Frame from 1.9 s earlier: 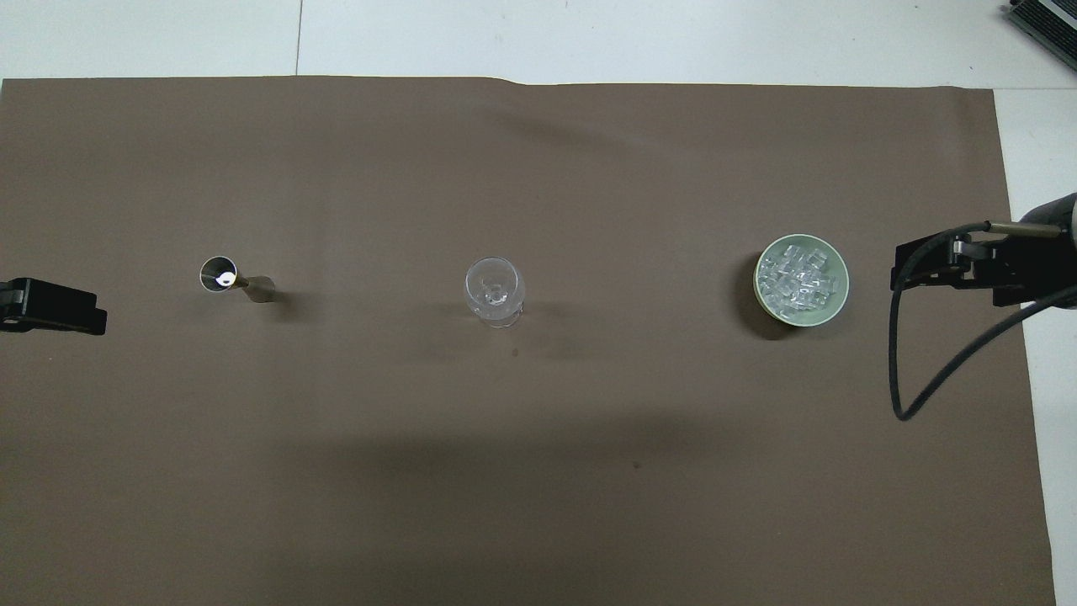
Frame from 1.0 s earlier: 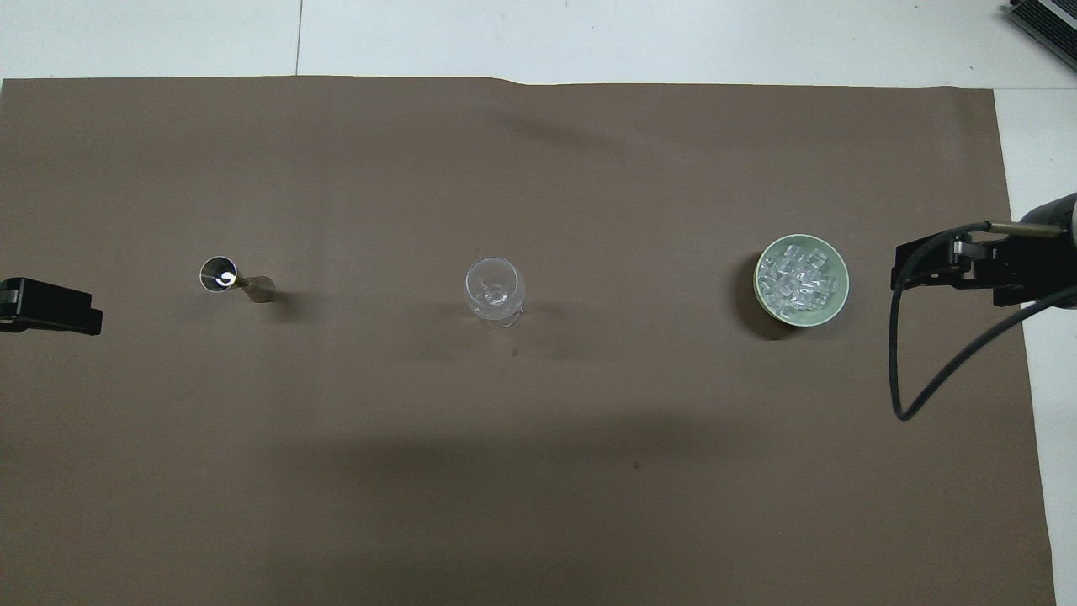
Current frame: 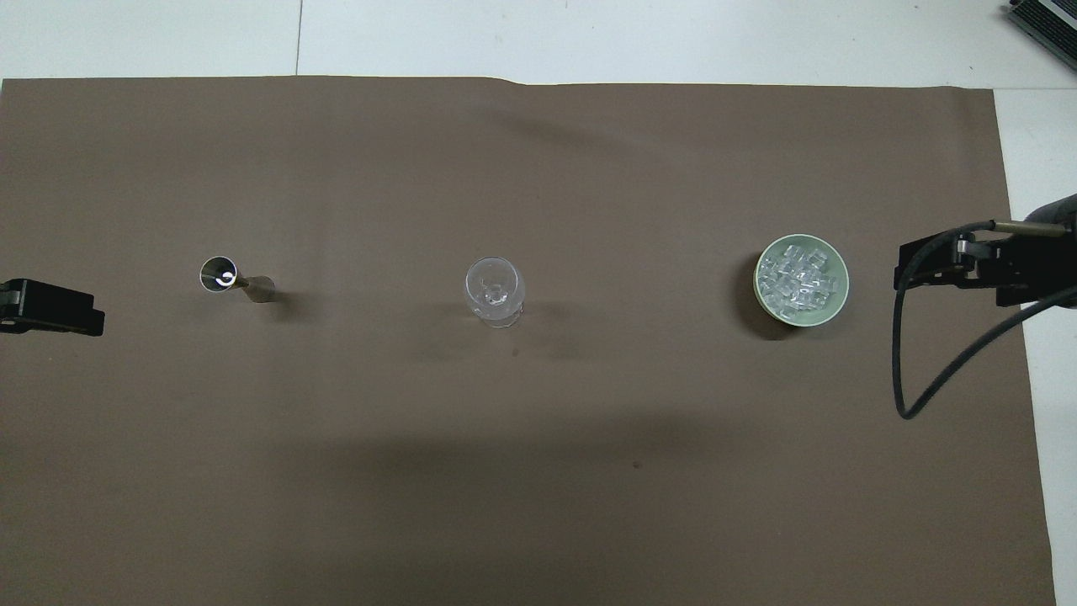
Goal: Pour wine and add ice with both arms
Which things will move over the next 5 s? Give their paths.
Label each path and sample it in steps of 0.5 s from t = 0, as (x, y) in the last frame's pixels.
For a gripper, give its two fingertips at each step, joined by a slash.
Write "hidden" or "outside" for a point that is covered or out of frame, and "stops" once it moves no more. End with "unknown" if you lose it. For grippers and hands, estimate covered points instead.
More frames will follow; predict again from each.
robot's left gripper: (94, 319)/outside (94, 323)/outside (102, 311)/(5, 338) (130, 263)/(63, 321) (109, 243)/(77, 319) (116, 222)/(108, 295) (143, 223)/(147, 289) (188, 241)/(194, 301) (209, 245)/(218, 304) (218, 236)/(230, 294) (226, 235)/(238, 293)

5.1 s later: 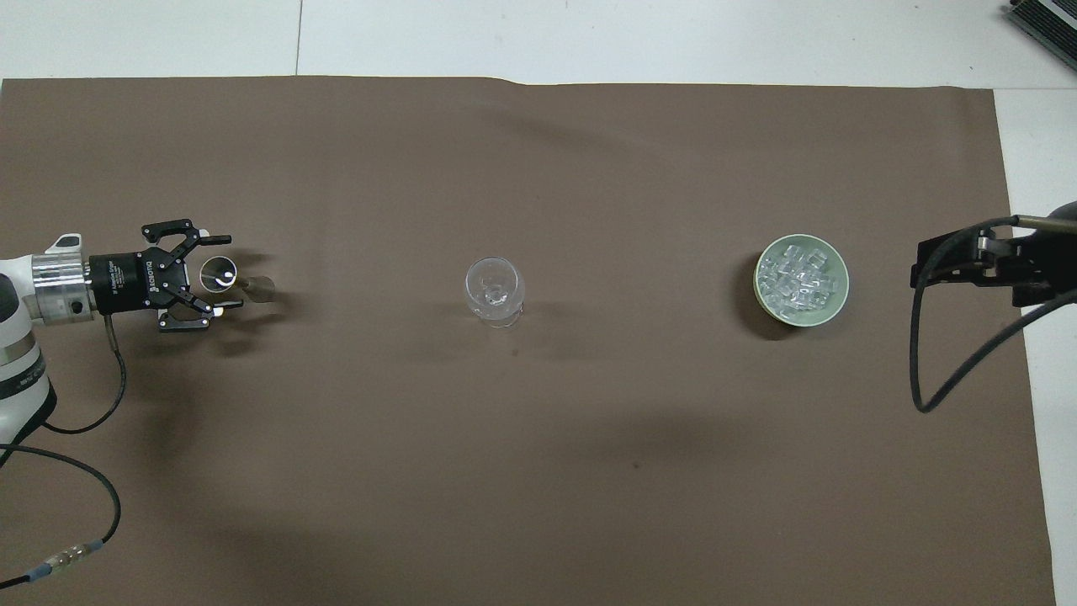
steel jigger: (237, 279) (237, 279) (237, 279) (237, 279) (237, 279) (237, 279) (236, 278) (236, 275) (227, 274) (207, 269) (182, 256)
robot's left gripper: (228, 236)/(240, 293) (232, 236)/(243, 294) (240, 240)/(250, 292) (245, 244)/(253, 289) (244, 247)/(252, 289) (244, 248)/(251, 287) (246, 252)/(251, 283) (249, 261)/(251, 275) (245, 263)/(247, 277) (222, 255)/(224, 270) (198, 244)/(200, 259)

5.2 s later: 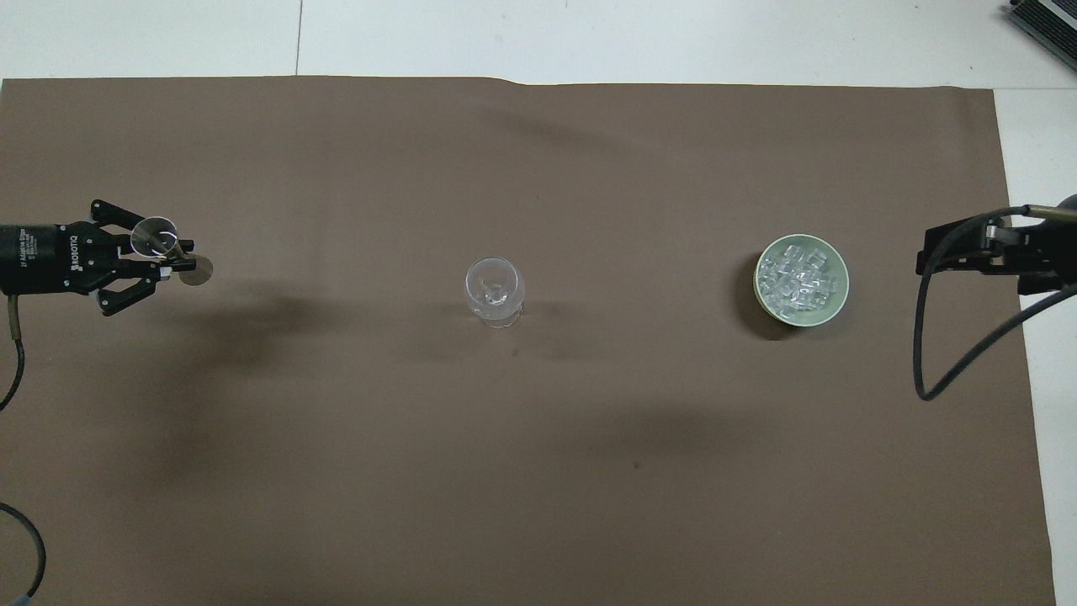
steel jigger: (172, 251) (218, 242) (300, 230) (382, 245) (409, 255) (428, 257) (440, 261) (448, 263) stops
robot's left gripper: (190, 241)/(192, 257) (235, 233)/(237, 249) (316, 220)/(318, 237) (397, 239)/(400, 256) (412, 242)/(416, 259) (428, 249)/(431, 266) (434, 251)/(436, 269) (436, 250)/(438, 268) (437, 247)/(439, 265) (437, 244)/(439, 262) (433, 240)/(433, 257)

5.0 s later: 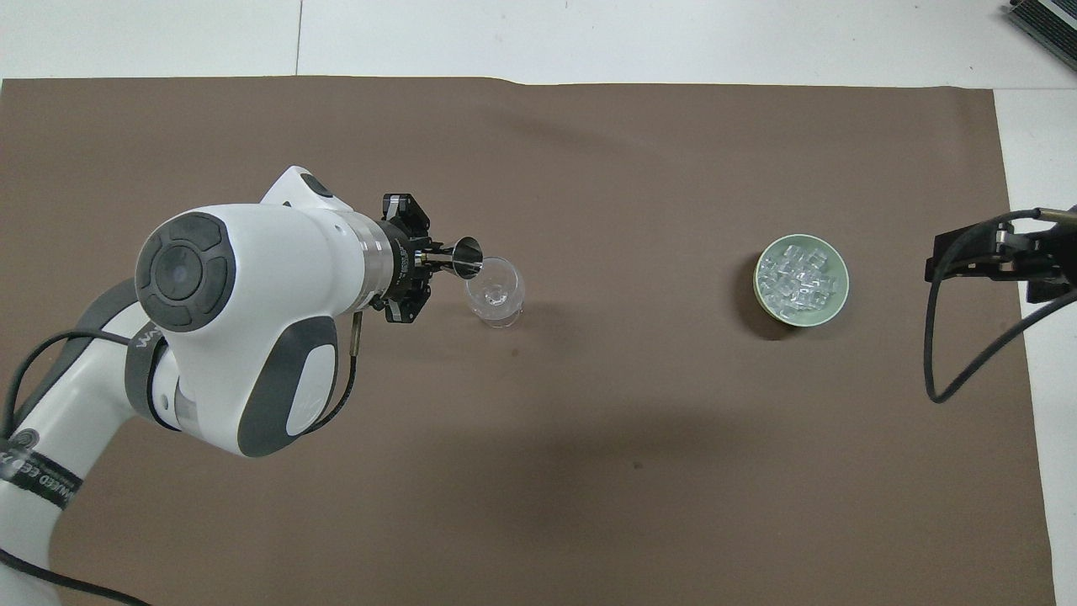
robot's left gripper: (433, 240)/(433, 257) (434, 239)/(434, 257) (438, 241)/(437, 258) (443, 243)/(442, 261) (440, 241)/(438, 258) (442, 241)/(438, 258) (439, 238)/(436, 254) (444, 223)/(439, 239) (440, 219)/(435, 235) stops

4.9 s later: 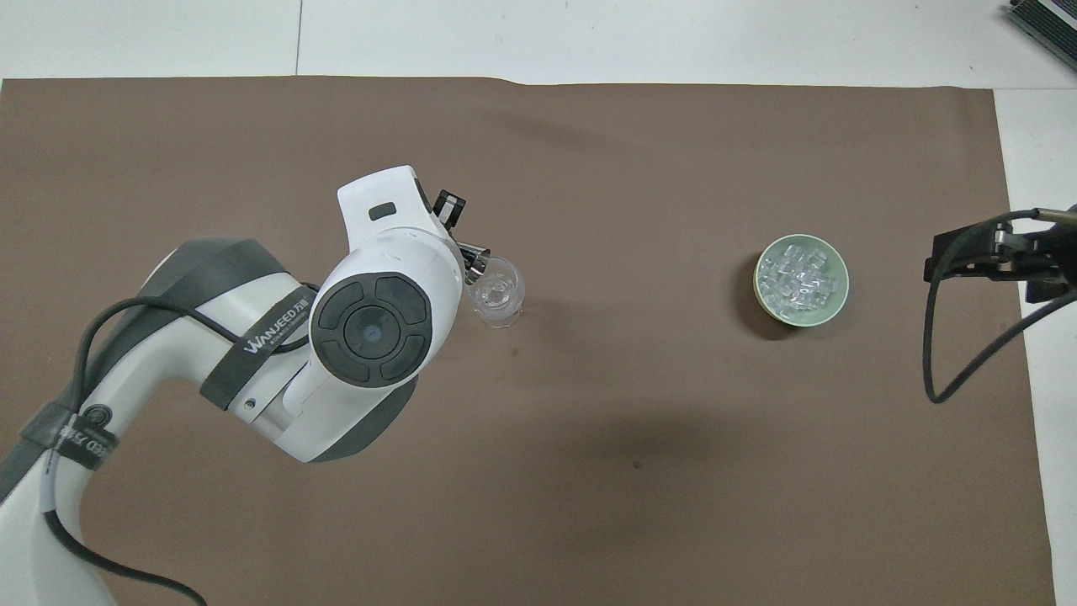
robot's left gripper: (437, 225)/(430, 241) (438, 220)/(431, 236) (440, 218)/(432, 234) (439, 217)/(431, 232) (440, 217)/(432, 233) (443, 218)/(435, 234) (443, 219)/(435, 234) (442, 220)/(433, 235) (441, 221)/(433, 236) (455, 231)/(447, 246) (448, 245)/(444, 263)

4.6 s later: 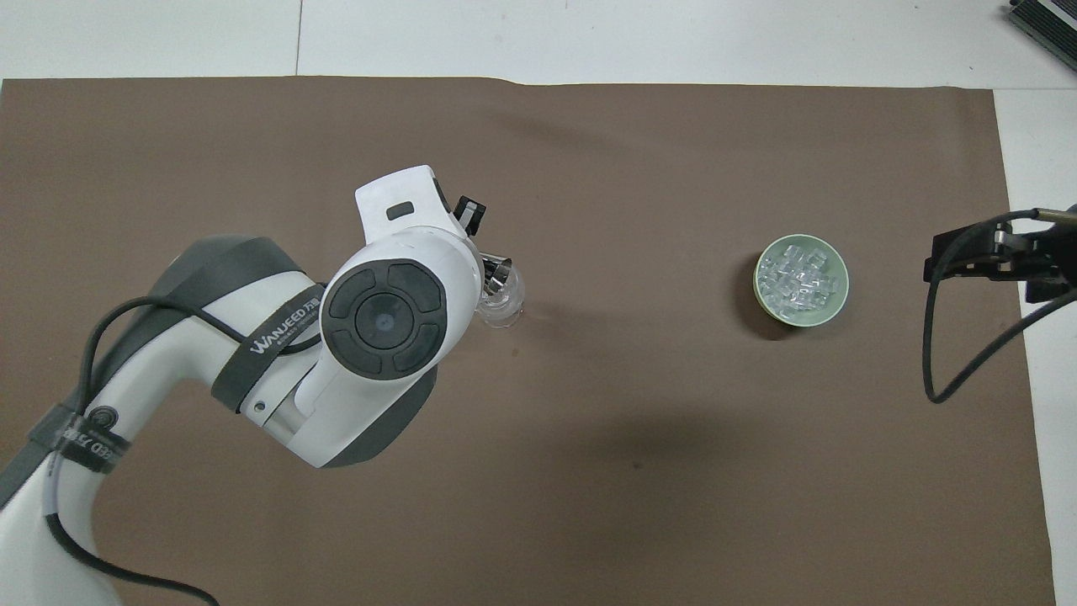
steel jigger: (481, 269) (425, 259) (363, 248) (284, 240) (249, 261) (242, 285) (236, 287) (236, 281) (240, 285) (243, 289) (247, 291)
robot's left gripper: (458, 236)/(451, 252) (438, 250)/(434, 268) (360, 237)/(358, 255) (285, 228)/(287, 245) (262, 252)/(264, 268) (262, 274)/(265, 290) (249, 275)/(254, 289) (252, 269)/(258, 282) (251, 269)/(257, 282) (255, 275)/(261, 287) (258, 276)/(264, 288)

